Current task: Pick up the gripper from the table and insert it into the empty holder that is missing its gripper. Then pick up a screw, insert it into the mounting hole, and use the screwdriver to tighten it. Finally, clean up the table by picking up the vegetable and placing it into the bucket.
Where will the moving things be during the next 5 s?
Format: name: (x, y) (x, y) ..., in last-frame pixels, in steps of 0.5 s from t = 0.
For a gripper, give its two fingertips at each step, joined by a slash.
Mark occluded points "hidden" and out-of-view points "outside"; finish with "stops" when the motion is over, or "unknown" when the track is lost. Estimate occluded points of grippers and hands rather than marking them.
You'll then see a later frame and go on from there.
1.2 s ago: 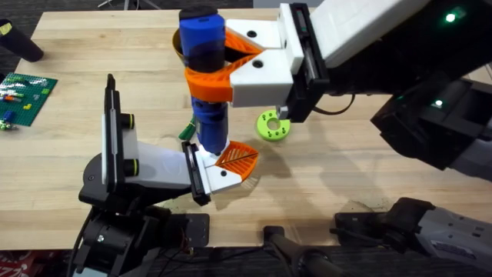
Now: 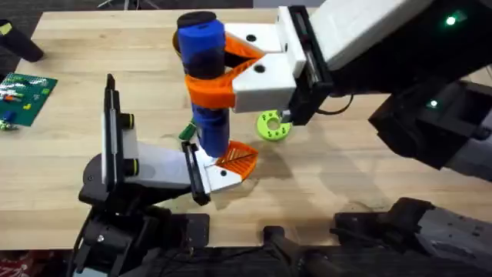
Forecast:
blue electric screwdriver: (206, 82) (209, 82) (215, 82) (217, 83) (218, 83) (216, 82) (211, 81) (206, 80) stops
right gripper: (188, 85)/(186, 51) (191, 85)/(189, 51) (198, 87)/(196, 53) (200, 92)/(193, 53) (202, 97)/(190, 52) (199, 97)/(187, 52) (194, 94)/(182, 51) (188, 91)/(178, 50) stops

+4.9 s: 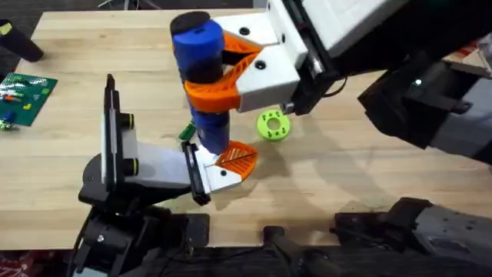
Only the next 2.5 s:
right gripper: (186, 91)/(177, 52) (186, 92)/(177, 53) (186, 92)/(177, 54) (185, 92)/(176, 55) (182, 99)/(174, 62) (181, 99)/(174, 62)

